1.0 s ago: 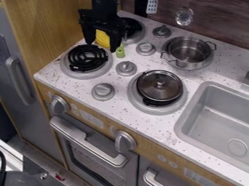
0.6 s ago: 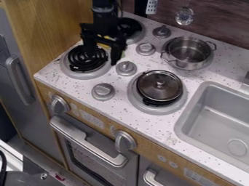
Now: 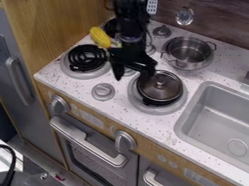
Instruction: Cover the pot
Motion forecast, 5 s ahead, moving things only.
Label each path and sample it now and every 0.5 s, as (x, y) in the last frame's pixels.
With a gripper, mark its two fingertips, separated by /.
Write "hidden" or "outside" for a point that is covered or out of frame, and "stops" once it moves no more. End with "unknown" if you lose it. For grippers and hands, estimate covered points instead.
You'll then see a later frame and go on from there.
metal pot lid: (160, 85) (160, 85) (161, 85) (161, 85) (163, 78) (170, 63) (184, 52) (193, 54) (198, 49) (198, 45) (193, 40)
black robot gripper: (118, 80)/(142, 89) (137, 85)/(162, 93) (149, 89)/(172, 97) (154, 89)/(167, 93) (160, 84)/(167, 86) (168, 74)/(174, 75) (180, 65)/(186, 67) (188, 63)/(195, 65) (193, 57)/(200, 59) (193, 52)/(200, 53) (189, 45)/(195, 47)

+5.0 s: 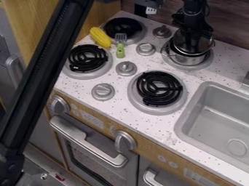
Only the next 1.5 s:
metal pot lid: (193, 40) (184, 37) (182, 40) (181, 40)
steel pot: (188, 49) (179, 47) stops
black robot gripper: (189, 45)/(195, 47) (171, 44)/(182, 48) (153, 23)/(176, 29) (133, 29)/(156, 36)

